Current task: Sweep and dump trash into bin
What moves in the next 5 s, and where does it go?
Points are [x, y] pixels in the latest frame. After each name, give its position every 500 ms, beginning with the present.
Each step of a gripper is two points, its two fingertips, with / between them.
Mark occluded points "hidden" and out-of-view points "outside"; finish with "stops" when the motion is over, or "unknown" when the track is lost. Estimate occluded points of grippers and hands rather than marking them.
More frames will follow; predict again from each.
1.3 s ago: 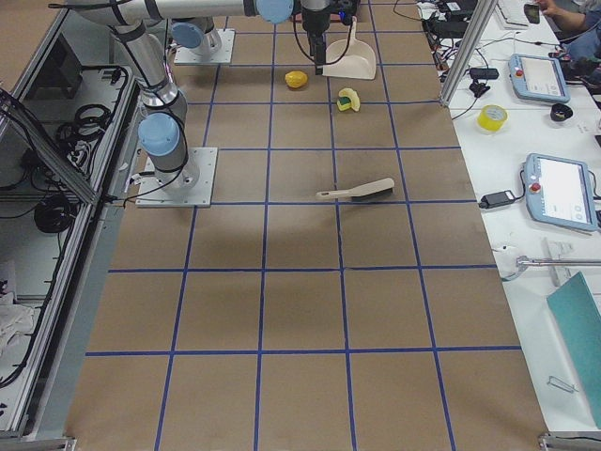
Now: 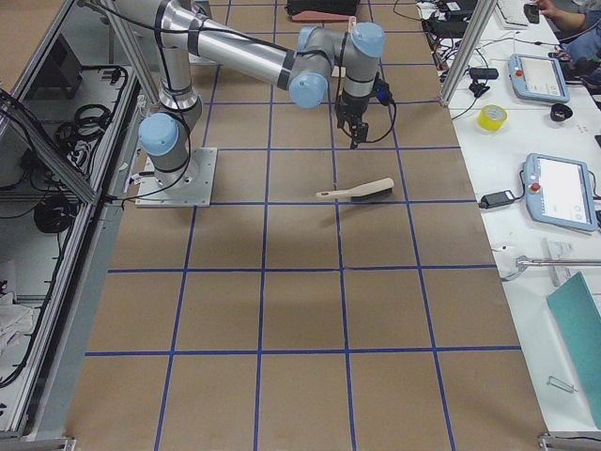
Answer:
beige hand brush with black bristles: [357, 191] [357, 190] [357, 190] [357, 189] [351, 165] [345, 138] [339, 114] [334, 108] [333, 99] [338, 87] [342, 70]
pale curved bread piece: hidden hidden hidden [350, 98] [350, 98] [350, 98] [350, 98] [350, 97] [351, 92] [354, 80] [359, 70]
robot's left gripper: outside/[319, 3] [340, 3]/[330, 14] [352, 7]/[336, 15] [362, 16]/[343, 19] [363, 25]/[344, 26] [362, 28]/[343, 28] [360, 30]/[343, 30] [355, 32]/[347, 32] stops
robot's right gripper: [342, 134]/[355, 154] [338, 174]/[352, 194] [325, 187]/[337, 205] [330, 196]/[333, 202] [334, 180]/[336, 186] [327, 131]/[327, 136] [312, 108]/[312, 112] [304, 99]/[304, 103] [309, 93]/[308, 97] [313, 85]/[313, 89] [319, 62]/[320, 66]

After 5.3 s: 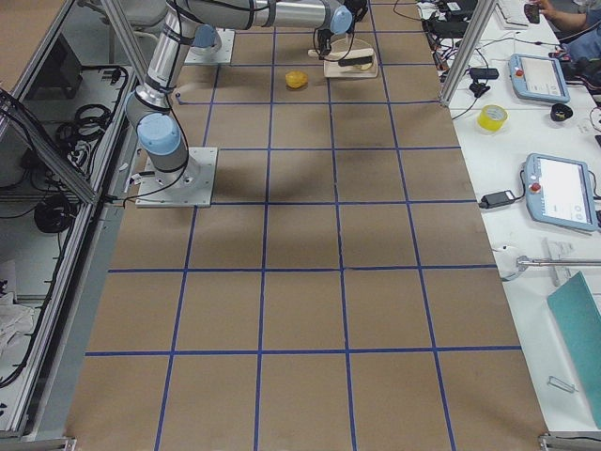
beige hand brush with black bristles: [344, 57] [329, 67] [313, 75] [297, 78] [291, 80] stops
beige dustpan: [351, 54] [346, 53] [338, 52] [326, 52] [317, 54] [309, 55] stops
pale curved bread piece: [362, 63] [357, 60] [351, 57] [339, 58] [330, 59] [322, 60] stops
yellow and green sponge: hidden hidden [320, 93] [304, 95] [299, 96] [299, 96] [299, 96] [299, 96] [299, 96] [300, 96] [301, 91]
robot's left gripper: [352, 31]/[346, 31] [350, 30]/[343, 30] [341, 28]/[334, 28] [329, 28]/[322, 28] [316, 28]/[309, 28] [314, 30]/[307, 29] stops
robot's right gripper: [320, 56]/[321, 60] [310, 60]/[311, 63] [286, 71]/[287, 75] [267, 74]/[267, 78] [267, 75]/[267, 79] [267, 75]/[268, 79] [268, 76]/[268, 79] [268, 76]/[268, 79] [268, 75]/[268, 79] [268, 77]/[268, 80] [264, 74]/[263, 78]

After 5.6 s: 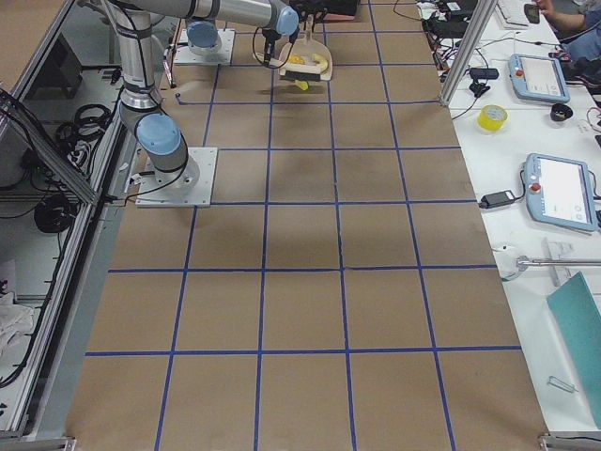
beige hand brush with black bristles: [291, 70] [296, 57] [300, 44] [305, 31] [316, 58] [347, 103] [362, 145] [368, 185] [362, 191] [358, 192] [355, 192]
beige dustpan: [306, 57] [306, 57] [306, 57] [306, 57] [306, 57] [308, 53] [314, 43] [322, 30] hidden hidden hidden
round yellow-orange lump: [297, 62] [300, 62] [303, 62] [306, 62] [306, 62] hidden hidden [323, 35] hidden hidden hidden
pale curved bread piece: [320, 62] [320, 62] [320, 63] [320, 63] [320, 63] hidden hidden [336, 37] hidden hidden hidden
yellow and green sponge: [301, 83] [302, 79] [303, 75] [304, 72] [304, 71] hidden hidden [323, 43] hidden hidden hidden
robot's left gripper: [312, 32]/[305, 31] [312, 32]/[305, 31] [312, 32]/[305, 31] [312, 32]/[305, 31] [312, 32]/[305, 31] [313, 31]/[306, 30] [314, 26]/[307, 26] [320, 2]/[313, 3] outside outside outside
robot's right gripper: [268, 57]/[267, 61] [271, 44]/[270, 49] [273, 25]/[272, 30] [280, 25]/[280, 30] [291, 58]/[291, 62] [321, 96]/[321, 101] [336, 155]/[336, 161] [338, 183]/[339, 190] [331, 186]/[332, 193] [331, 187]/[332, 194] [338, 165]/[341, 187]

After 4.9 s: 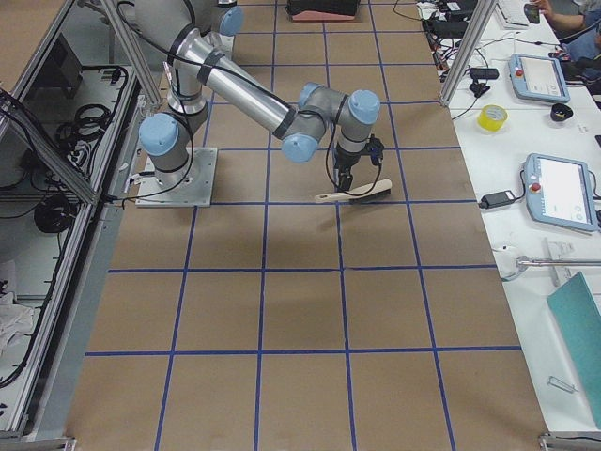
robot's left gripper: outside outside outside outside outside outside outside outside [359, 19]/[352, 18] [360, 27]/[353, 27] [361, 29]/[354, 29]
robot's right gripper: [337, 171]/[339, 192] [339, 135]/[342, 157] [340, 109]/[342, 130] stops

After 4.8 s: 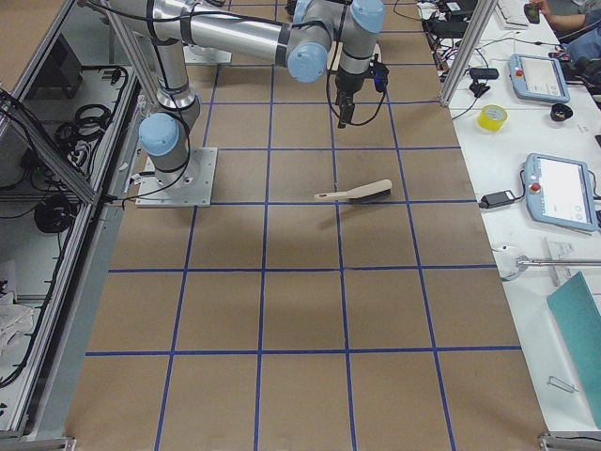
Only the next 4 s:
robot's left gripper: [360, 28]/[353, 27] [361, 30]/[353, 29] [364, 22]/[347, 21] [354, 11]/[336, 11] outside outside outside outside outside
robot's right gripper: [339, 106]/[341, 127] [339, 106]/[341, 127] [339, 106]/[341, 127] [339, 106]/[342, 127] [340, 105]/[342, 126] [342, 91]/[343, 112] [331, 59]/[330, 79] [330, 54]/[328, 73] [330, 55]/[328, 74]

